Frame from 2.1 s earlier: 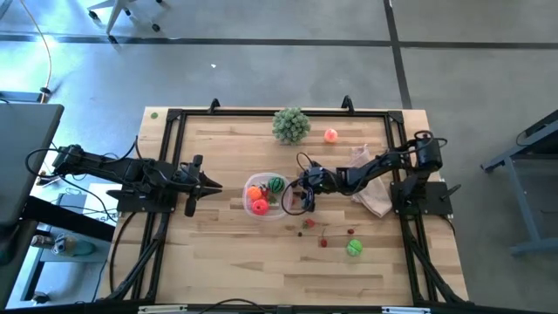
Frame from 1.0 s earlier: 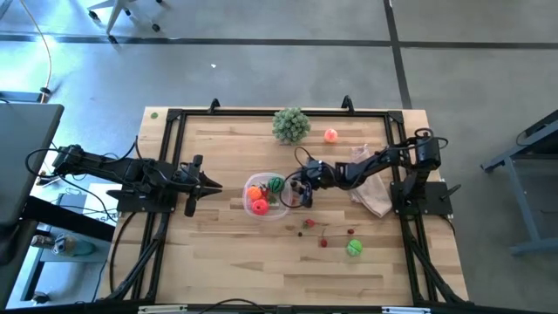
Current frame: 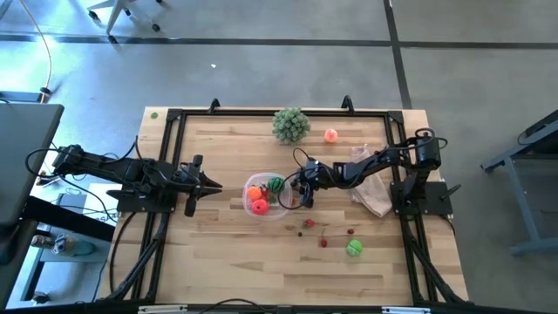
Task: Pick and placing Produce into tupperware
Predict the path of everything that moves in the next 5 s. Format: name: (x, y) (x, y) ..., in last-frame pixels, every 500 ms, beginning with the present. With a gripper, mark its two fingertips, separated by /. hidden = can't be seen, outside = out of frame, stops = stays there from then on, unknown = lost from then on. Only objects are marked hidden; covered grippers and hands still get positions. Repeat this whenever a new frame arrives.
dark purple berry: (294, 184) (294, 184) (293, 180) (293, 168) (287, 189) (280, 195) (278, 198) (278, 199) (280, 201) stops
robot's right gripper: (292, 188)/(293, 182) (291, 186)/(292, 181) (292, 181)/(294, 176) (293, 171)/(294, 166) (287, 193)/(287, 187) (274, 200)/(274, 194) (275, 204)/(276, 199) (276, 204)/(276, 198) (275, 205)/(275, 197) (282, 195)/(282, 187) (304, 196)/(306, 188)

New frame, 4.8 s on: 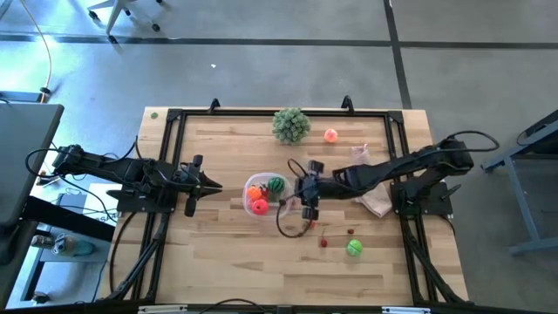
robot's right gripper: (296, 195)/(297, 186) (314, 197)/(316, 189) (322, 188)/(326, 181) (322, 186)/(324, 178) (329, 201)/(330, 193) (316, 205)/(318, 195) (300, 205)/(302, 194) (291, 209)/(293, 199) (291, 208)/(292, 199) (291, 207)/(291, 200) (291, 210)/(291, 204)

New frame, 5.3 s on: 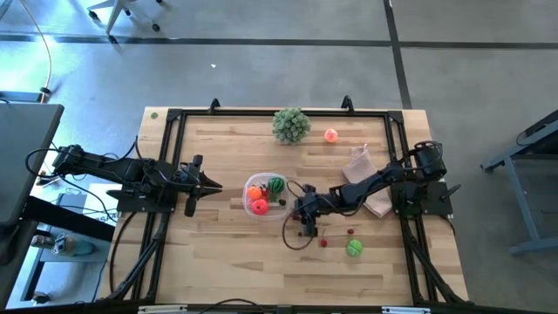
red berry: (296, 212) (294, 209) (284, 195) (277, 190) hidden hidden hidden (276, 203) stops
robot's right gripper: (293, 220)/(293, 214) (296, 219)/(295, 213) (283, 196)/(283, 189) (277, 201)/(277, 194) (276, 205)/(275, 199) (277, 205)/(276, 198) (277, 205)/(276, 196) (279, 203)/(278, 194) (298, 211)/(298, 202) (301, 231)/(301, 222) (298, 235)/(299, 227)

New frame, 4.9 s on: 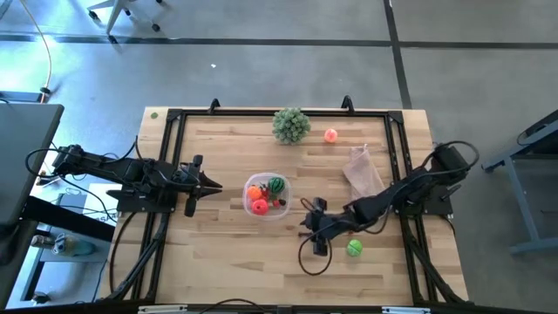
robot's right gripper: (300, 234)/(300, 225) (300, 238)/(301, 230) (300, 238)/(301, 229) (300, 239)/(301, 231) (300, 239)/(301, 231) (300, 238)/(300, 233) (300, 237)/(300, 234) (298, 236)/(298, 233) (293, 234)/(294, 231) (273, 212)/(273, 209) (266, 189)/(265, 186)

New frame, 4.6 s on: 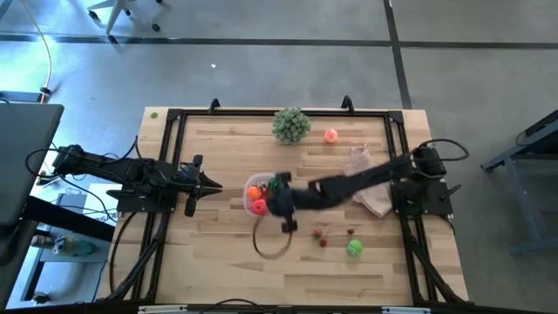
robot's right gripper: (269, 205)/(269, 201) (266, 189)/(265, 186) (265, 192)/(265, 189) (267, 194)/(266, 190) (267, 195)/(266, 189) (276, 188)/(275, 182) (296, 197)/(296, 191) (313, 212)/(314, 207) (330, 225)/(331, 220) (348, 242)/(350, 237) (359, 248)/(361, 244)

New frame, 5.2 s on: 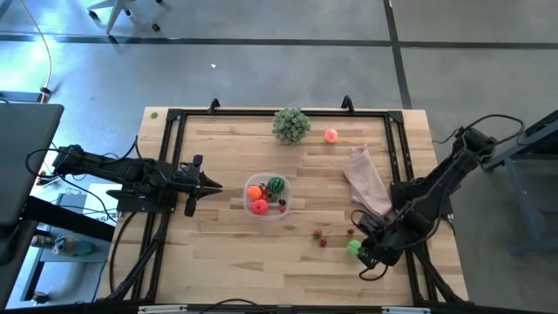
light green toy cabbage: (354, 248) (354, 248) (354, 248) (352, 249) (347, 244) (342, 239) (335, 230) (332, 223) (330, 220) (330, 216) (330, 215)
robot's right gripper: (360, 250)/(363, 246) (362, 252)/(365, 248) (358, 248)/(365, 240) (354, 255)/(362, 247) (348, 253)/(356, 244) (342, 248)/(350, 240) (332, 238)/(342, 231) (329, 228)/(339, 222) (326, 226)/(337, 220) stops

